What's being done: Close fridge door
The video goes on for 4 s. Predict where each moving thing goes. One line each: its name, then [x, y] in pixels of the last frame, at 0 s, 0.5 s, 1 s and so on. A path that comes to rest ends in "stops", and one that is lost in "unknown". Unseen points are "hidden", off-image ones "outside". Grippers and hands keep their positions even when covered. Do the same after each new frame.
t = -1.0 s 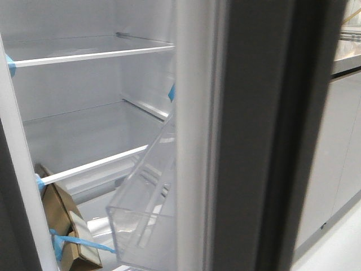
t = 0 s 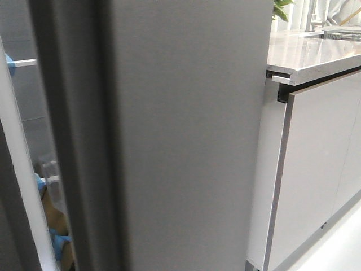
gray fridge door: [158, 133] [147, 133] [140, 133] stops

